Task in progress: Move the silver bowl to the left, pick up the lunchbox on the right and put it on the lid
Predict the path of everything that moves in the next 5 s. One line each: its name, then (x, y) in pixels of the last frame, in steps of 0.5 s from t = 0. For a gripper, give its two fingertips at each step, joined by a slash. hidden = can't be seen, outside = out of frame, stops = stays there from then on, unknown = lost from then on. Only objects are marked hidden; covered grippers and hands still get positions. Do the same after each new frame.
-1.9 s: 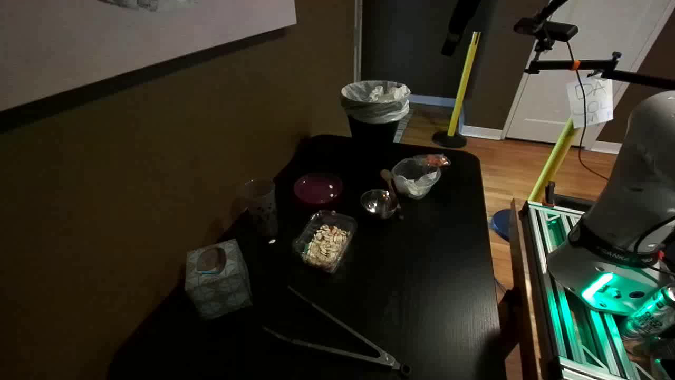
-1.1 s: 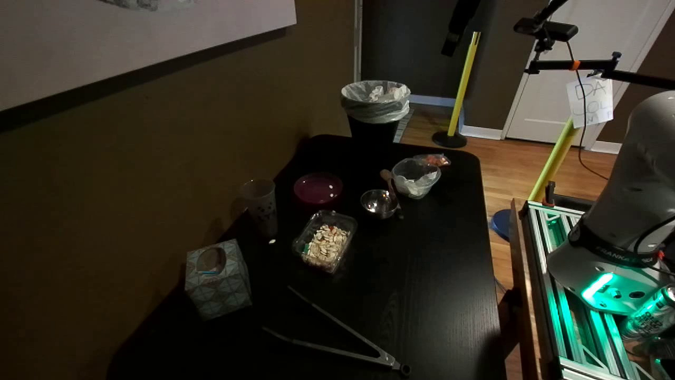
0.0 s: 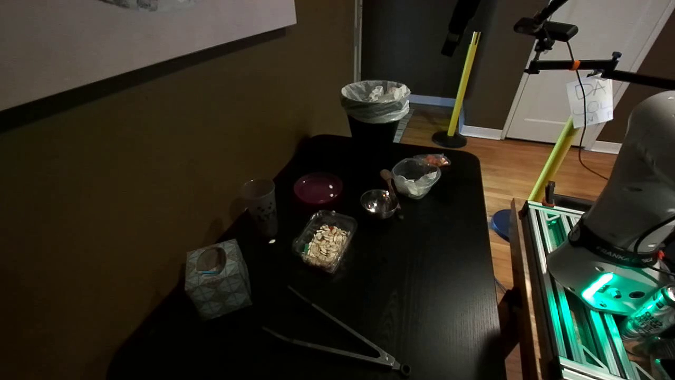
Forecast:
gripper: (453, 45)/(447, 55) (453, 45)/(447, 55) (440, 51)/(423, 59) (448, 115)/(427, 127) (445, 132)/(426, 145) (419, 154)/(404, 171) (408, 165)/(396, 183) (395, 183)/(385, 202) (388, 192)/(379, 211) (377, 197)/(371, 216) (375, 207)/(371, 220)

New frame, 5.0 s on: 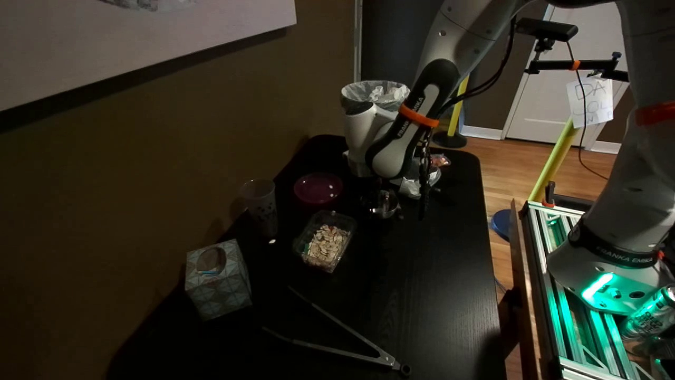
small silver bowl: (379, 204) (375, 203) (371, 203) (367, 203) (363, 204) (348, 228) (334, 252) (321, 277) (309, 308) (299, 353) hidden
gripper: (375, 207)/(371, 220) (372, 216)/(371, 219) (365, 210)/(364, 211) (360, 210)/(360, 211) (374, 222)/(375, 223) (373, 224)/(373, 225) (358, 264)/(359, 265) (350, 299)/(351, 300) (336, 324)/(338, 324) outside outside

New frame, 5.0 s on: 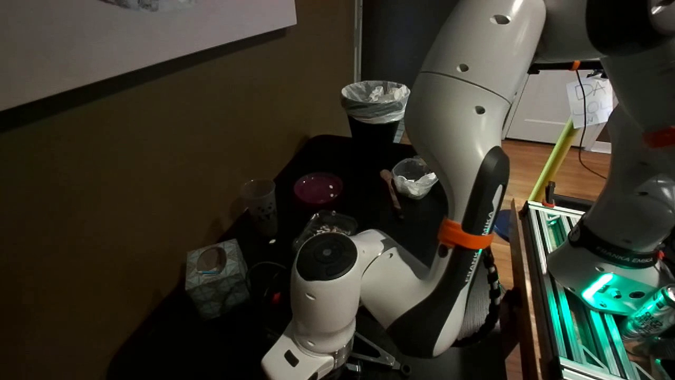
gripper: outside (290, 371)/(333, 371) (286, 277)/(328, 300) (290, 246)/(326, 274) (309, 188)/(327, 217) (351, 167)/(358, 194) (370, 176)/(375, 203) (386, 159)/(380, 182) (415, 160)/(402, 178) (416, 182)/(400, 195) (405, 185)/(399, 190)

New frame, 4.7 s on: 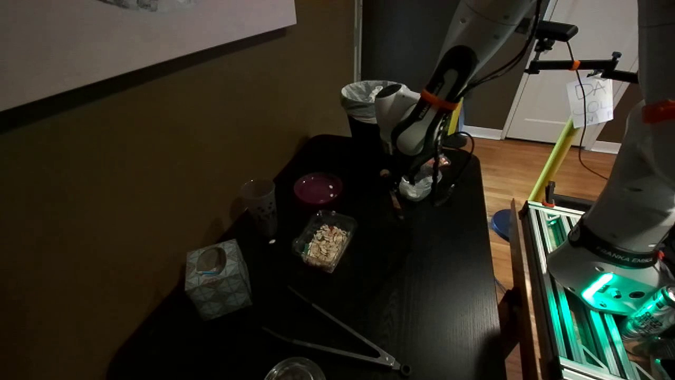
clear round lunchbox with white paper: (417, 180) (414, 178) (403, 175) (381, 171) (361, 166) (345, 161) (329, 155) (323, 157) (325, 164) (316, 173) (314, 177)
gripper: (412, 184)/(398, 194) (403, 185)/(399, 187) (388, 178)/(387, 179) (369, 181)/(369, 183) (364, 177)/(363, 178) (330, 166)/(330, 168) (320, 159)/(320, 161) (320, 165)/(319, 166) (324, 169)/(324, 171) (312, 180)/(311, 181) (311, 183)/(310, 185)

